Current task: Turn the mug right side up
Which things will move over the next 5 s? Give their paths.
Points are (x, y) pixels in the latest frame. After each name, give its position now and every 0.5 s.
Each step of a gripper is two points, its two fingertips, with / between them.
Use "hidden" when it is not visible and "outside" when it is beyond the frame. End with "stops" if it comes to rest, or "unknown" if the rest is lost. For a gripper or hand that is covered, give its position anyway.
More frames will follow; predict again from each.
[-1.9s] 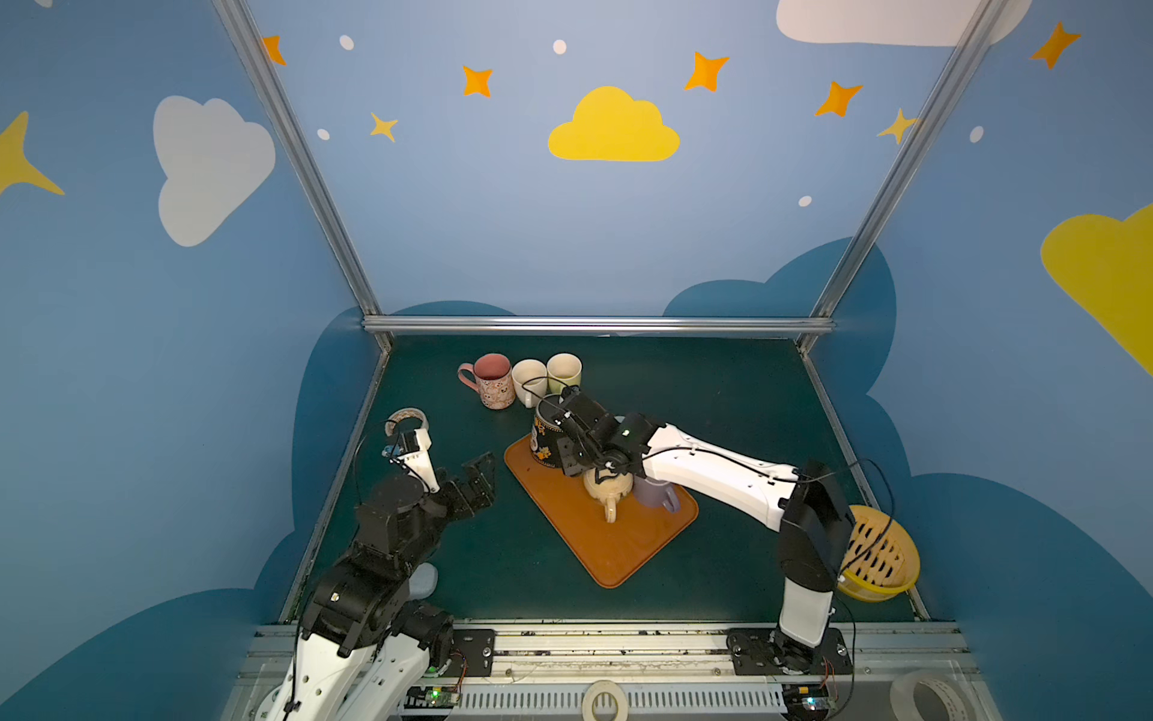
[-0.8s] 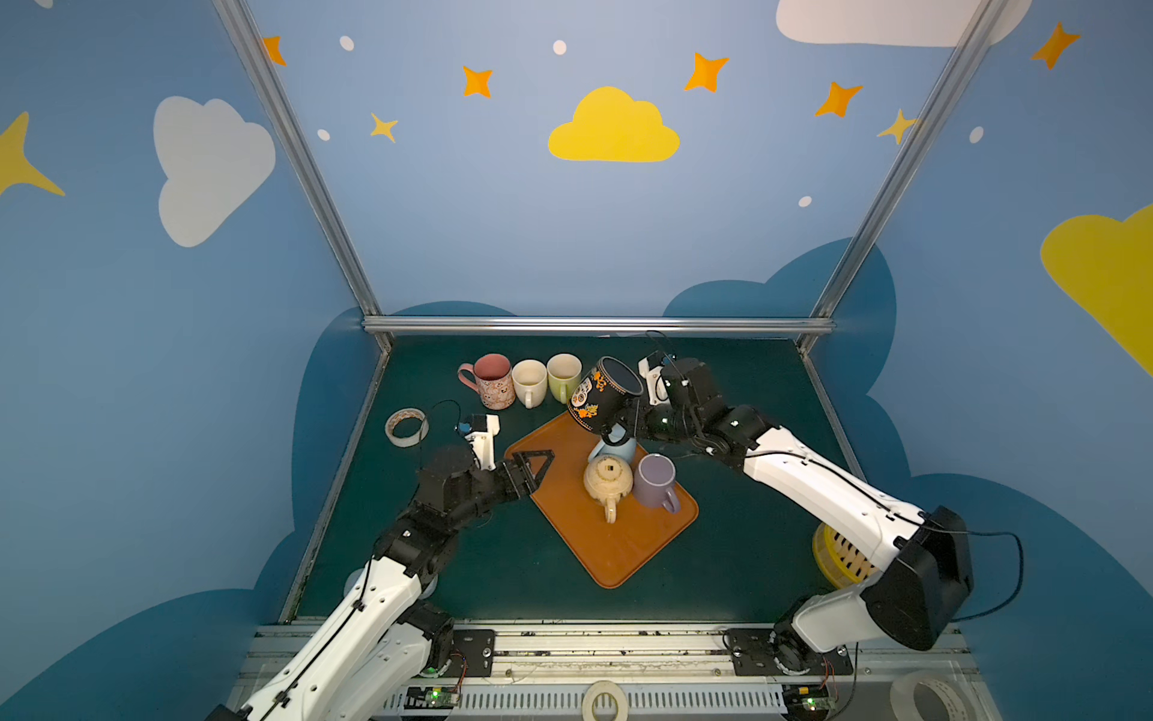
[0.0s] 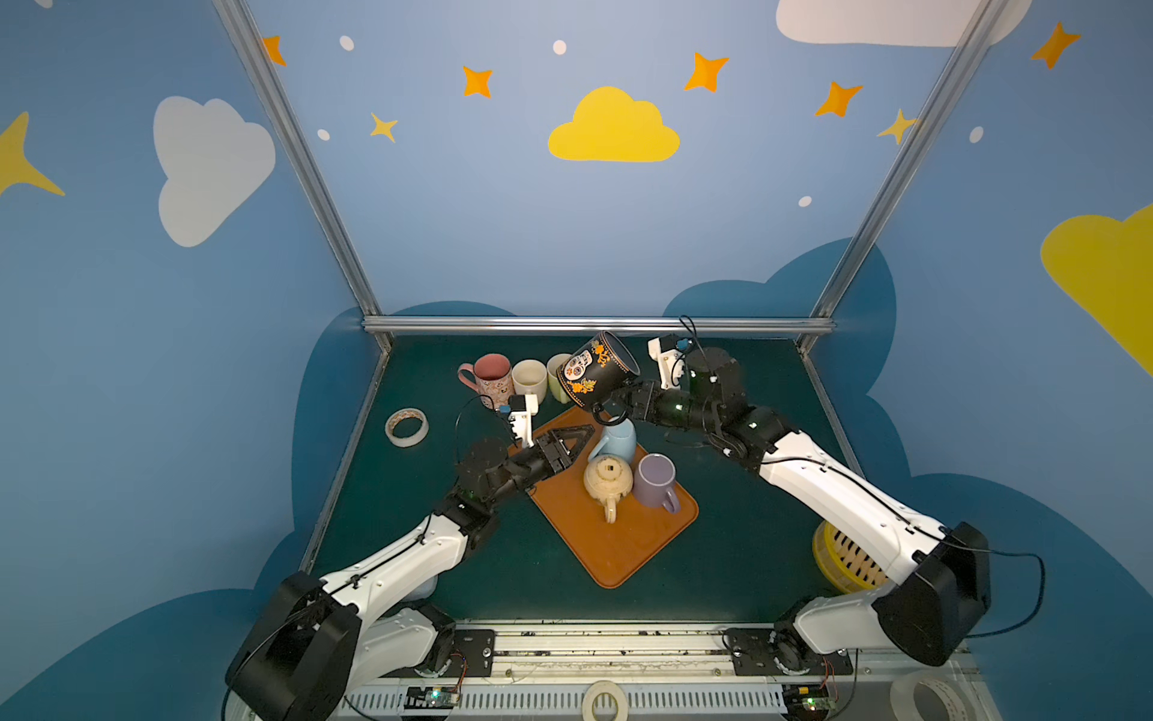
black skull mug with red inside: (598, 373) (593, 368) (589, 363) (589, 361) (589, 363) (589, 369) (576, 387) (567, 402) (574, 385) (597, 360) (619, 347)
left gripper: (589, 425)/(593, 433) (593, 408)/(602, 418) (595, 394)/(608, 405) (592, 393)/(604, 404) (589, 397)/(596, 404) (588, 401)/(595, 408) (574, 418)/(581, 425) (563, 430)/(570, 437) (570, 408)/(577, 416) (596, 376)/(600, 386) (619, 357)/(621, 368)
right gripper: (616, 397)/(616, 407) (612, 392)/(612, 402) (609, 387)/(609, 397) (609, 385)/(609, 396) (608, 387)/(608, 400) (605, 393)/(605, 405) (601, 402)/(602, 416) (598, 407)/(601, 421) (612, 406)/(616, 417) (636, 404)/(639, 413) (655, 402)/(657, 412)

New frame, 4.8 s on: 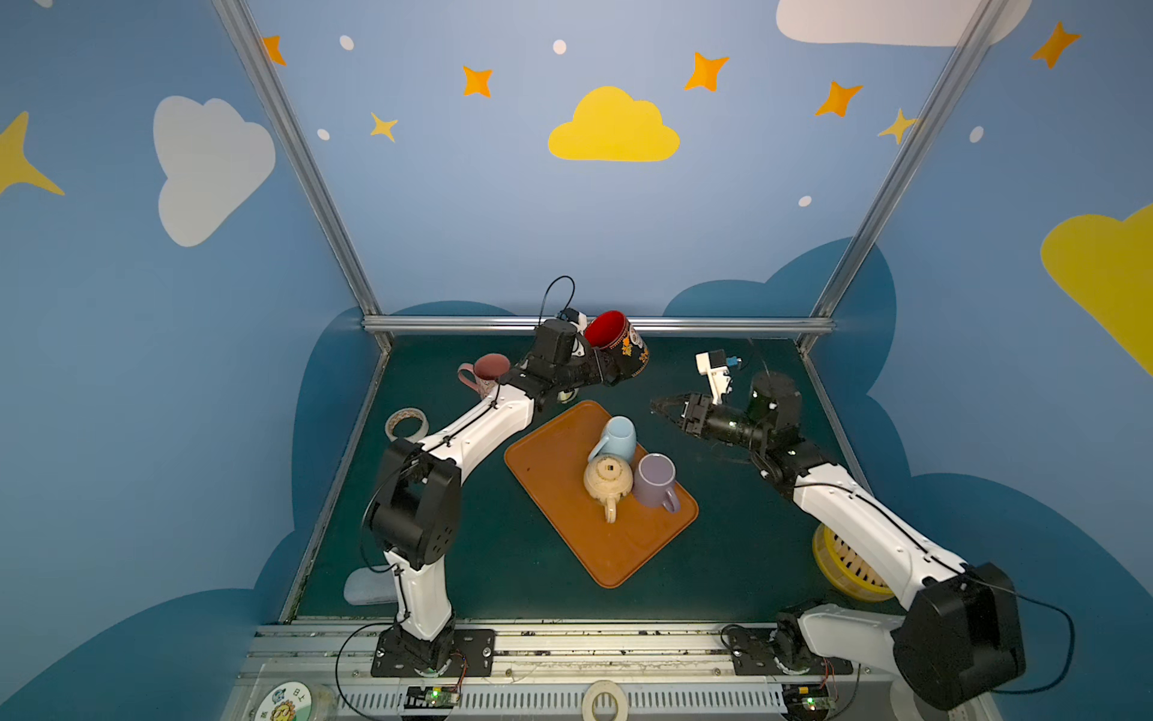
black skull mug with red inside: (616, 348) (624, 347) (629, 354) (629, 364) (618, 364) (610, 367) stops
left gripper: (616, 359)/(618, 370) (624, 353)/(626, 365) (631, 359)/(633, 370) (634, 371)/(636, 382) (627, 374)/(630, 384) (619, 379)/(623, 388) (615, 383)/(619, 392) (613, 384)/(617, 393) (610, 382)/(615, 394) (610, 378)/(613, 393) (616, 398)/(610, 417)
right gripper: (650, 402)/(652, 411) (663, 403)/(664, 412) (663, 409)/(665, 416) (663, 407)/(665, 415) (660, 407)/(662, 415) (659, 407)/(661, 415) (658, 407)/(660, 415) (658, 407)/(659, 415) (659, 407)/(661, 415) (664, 413)/(665, 420) (673, 422)/(675, 430)

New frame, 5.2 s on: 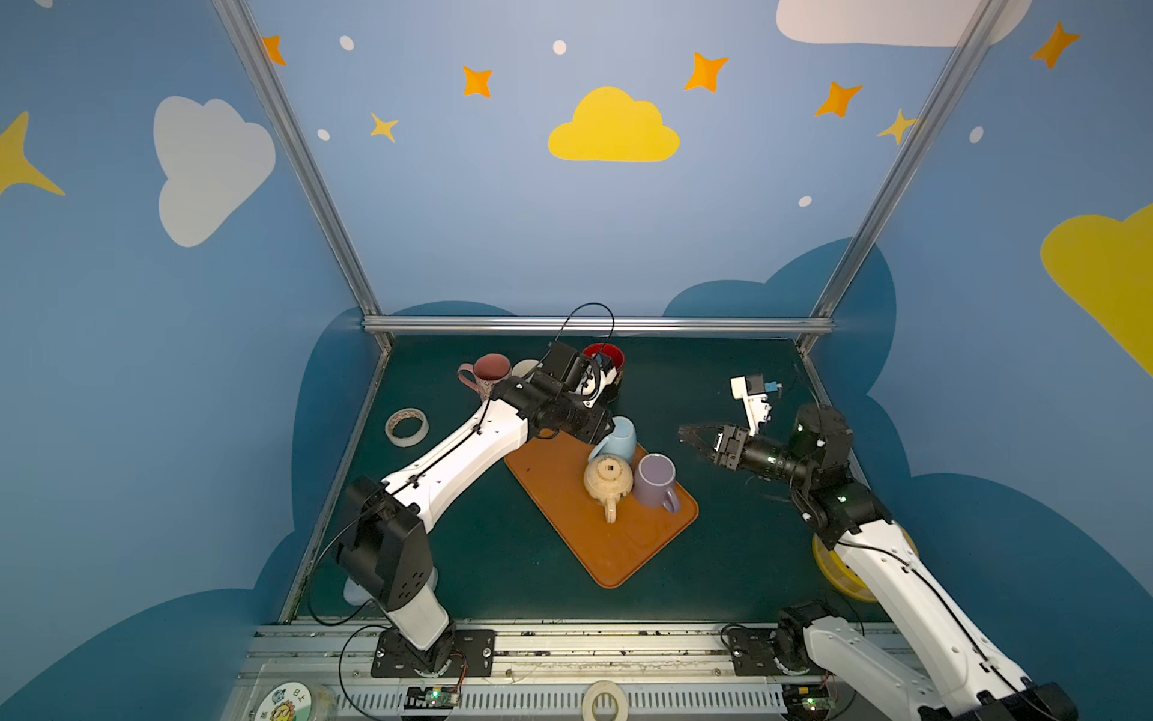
light blue mug: (614, 442) (616, 442) (616, 442) (616, 440) (616, 440) (616, 440) (616, 440) (613, 439) (613, 433) (619, 418) (627, 392)
left gripper: (616, 422)/(602, 440) (607, 439)/(592, 459) (608, 437)/(593, 454) (612, 433)/(596, 451) (614, 436)/(598, 453) (615, 439)/(599, 455) (616, 441)/(604, 455) (613, 444)/(603, 455) (611, 440)/(602, 452) (612, 428)/(604, 440) (618, 404)/(613, 415)
right gripper: (679, 427)/(681, 436) (674, 443)/(676, 452) (672, 453)/(674, 462) stops

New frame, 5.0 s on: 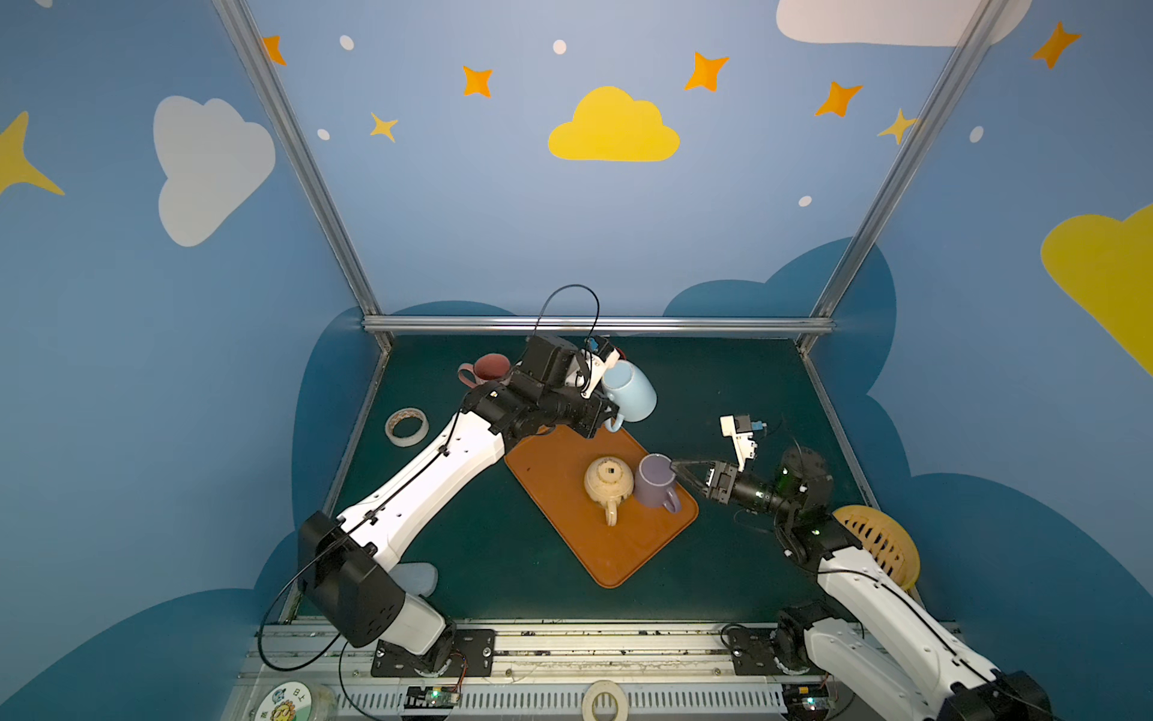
light blue mug: (627, 393) (634, 371) (622, 366) (609, 360) (598, 355) (603, 352) (603, 353) (605, 357) (611, 370) (622, 395) (617, 399)
left gripper: (618, 406)/(612, 416) (625, 389)/(622, 398) (628, 380)/(625, 389) (631, 371)/(629, 380) (625, 362)/(622, 371) (628, 356)/(625, 367) (629, 357)/(625, 367) (631, 358)/(628, 369) (632, 364)/(629, 376) (622, 370)/(619, 385) (604, 377)/(599, 389)
right gripper: (670, 461)/(672, 470) (672, 442)/(674, 452) (660, 420)/(663, 434) (649, 398)/(652, 416) (647, 415)/(643, 438) (629, 406)/(616, 423) (621, 392)/(608, 407) (626, 388)/(616, 400) (632, 395)/(625, 404) (642, 410)/(637, 417) (643, 402)/(642, 410)

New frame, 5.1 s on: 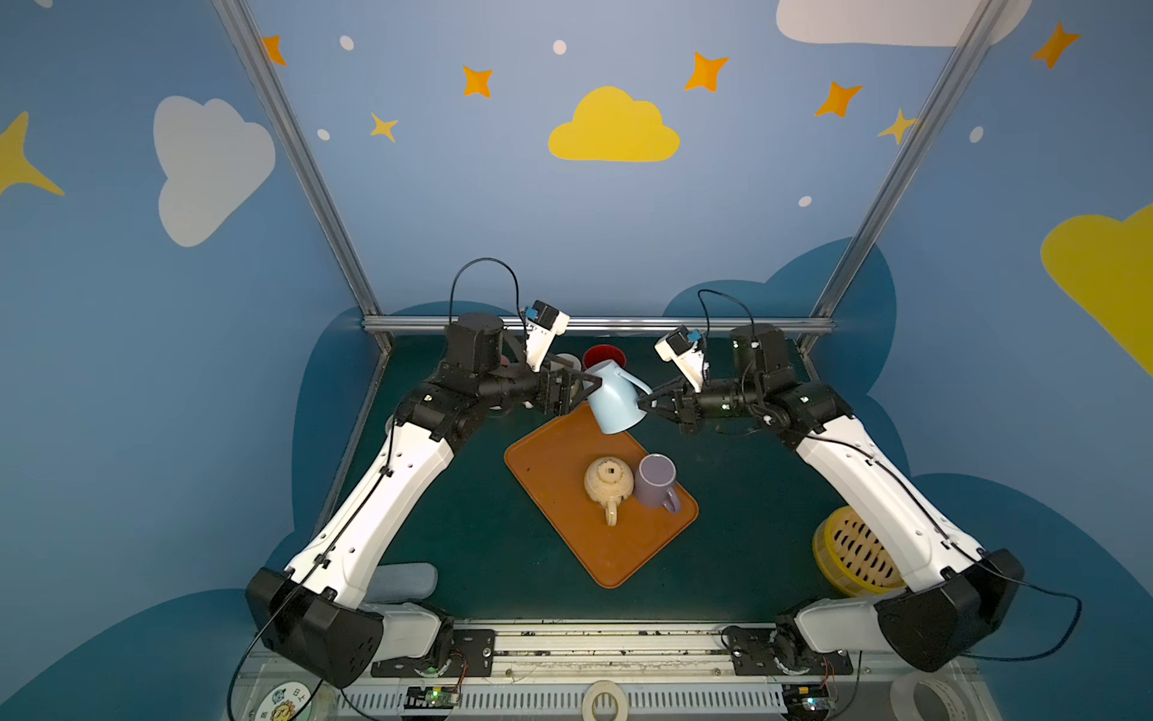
light blue mug: (614, 397) (611, 402) (607, 407) (609, 411) (607, 417) (605, 422) (605, 428) (605, 432) (607, 434) stops
left gripper: (600, 379)/(594, 389) (613, 375)/(607, 385) (627, 371)/(620, 380) (631, 379)/(622, 388) (634, 388)/(624, 394) (636, 395)/(625, 401) (635, 401)/(623, 407) (632, 404)/(619, 412) (631, 405)/(617, 414) (627, 408)/(614, 417) (623, 411)/(611, 420)

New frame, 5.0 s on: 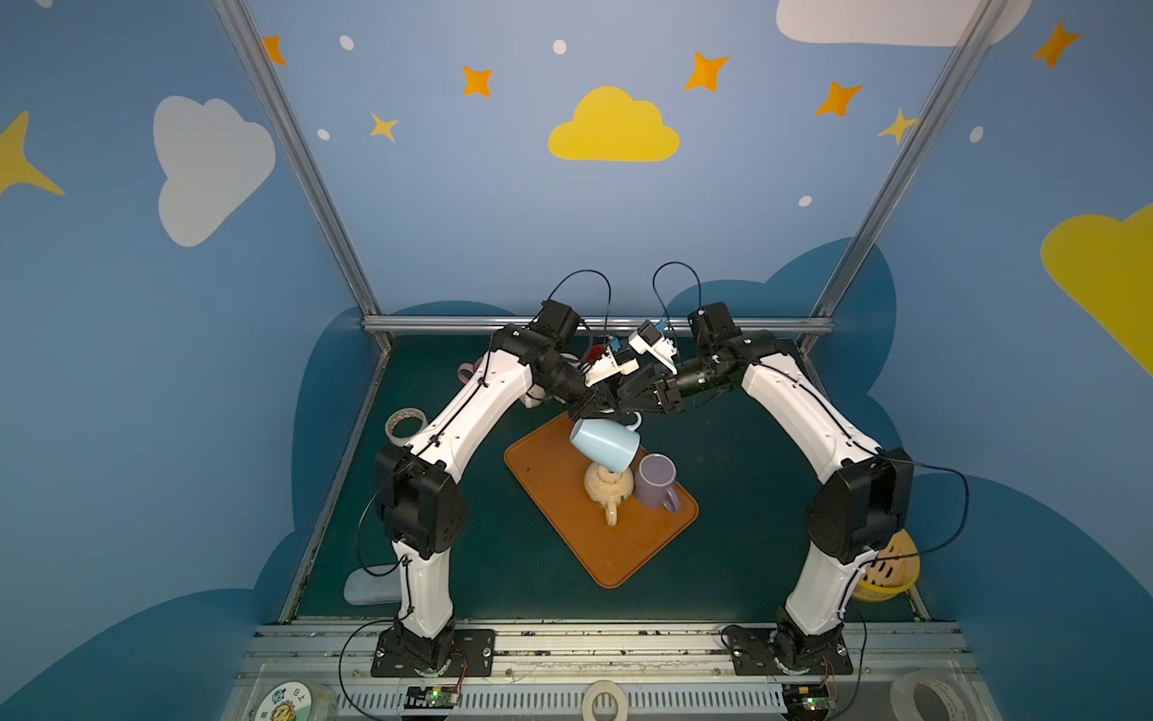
light blue mug: (605, 442) (594, 433) (593, 409) (592, 411) (591, 412) (592, 413) (597, 413) (600, 418) (599, 424) (602, 426) (608, 431)
left gripper: (623, 411)/(611, 420) (605, 404)/(596, 413) (593, 382)/(589, 393) (589, 382)/(587, 392) (586, 382)/(585, 392) (585, 382)/(585, 391) (589, 381)/(589, 390) (589, 381)/(589, 392) (590, 375)/(590, 387) (595, 374)/(593, 387) (599, 386)/(595, 398)
right gripper: (620, 393)/(623, 409) (631, 388)/(634, 402) (636, 386)/(640, 398) (632, 375)/(635, 389) (628, 365)/(630, 379) (631, 348)/(633, 362) (607, 363)/(611, 377) (598, 375)/(603, 387) (598, 382)/(602, 392) (600, 384)/(604, 393) (606, 390)/(609, 399)

